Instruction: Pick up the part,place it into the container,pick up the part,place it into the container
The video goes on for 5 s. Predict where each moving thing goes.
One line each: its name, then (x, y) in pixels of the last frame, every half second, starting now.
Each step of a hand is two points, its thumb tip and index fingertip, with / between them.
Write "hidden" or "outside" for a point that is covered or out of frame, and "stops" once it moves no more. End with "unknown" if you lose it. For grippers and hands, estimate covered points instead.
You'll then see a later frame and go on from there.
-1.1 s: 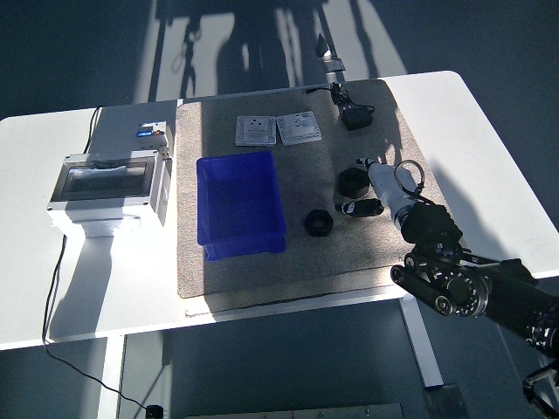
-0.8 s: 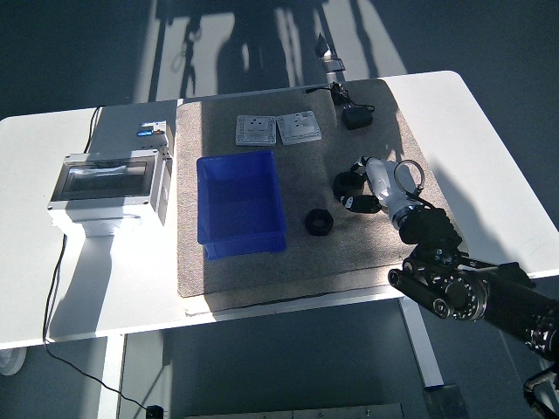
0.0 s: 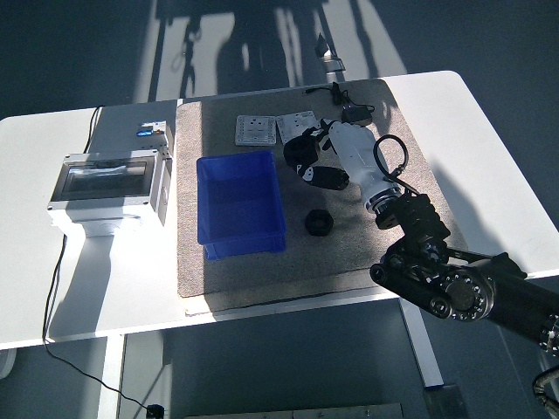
large black hex nut: (300, 153) (255, 196) (247, 189) (253, 180) stops
five-fingered robot hand: (298, 168)/(304, 134) (256, 212)/(254, 174) (248, 225)/(246, 155) (294, 226)/(309, 159) (314, 242)/(329, 186) (316, 241)/(323, 200) (320, 227)/(319, 199) (334, 201)/(332, 178) (345, 182)/(345, 157) (299, 219)/(300, 178) (300, 230)/(302, 187)

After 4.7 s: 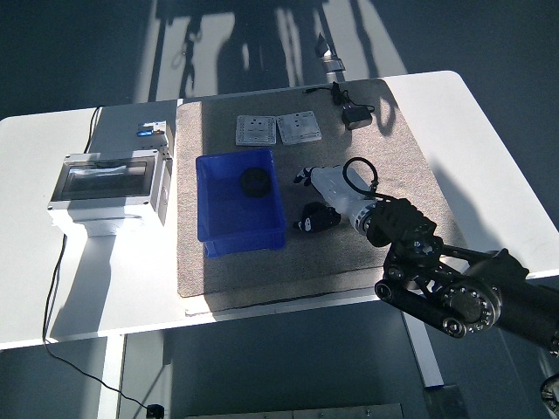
small black hex nut: (314, 215) (314, 215) (315, 215) (317, 188) (277, 186) (248, 221) (254, 223) stops
five-fingered robot hand: (294, 225)/(295, 182) (305, 232)/(306, 191) (308, 229)/(306, 199) (310, 200)/(307, 172) (273, 202)/(265, 171) (239, 216)/(233, 165) (304, 203)/(311, 161) (386, 175)/(386, 156) (475, 144)/(438, 161) (527, 142)/(462, 180) (510, 136)/(451, 185)

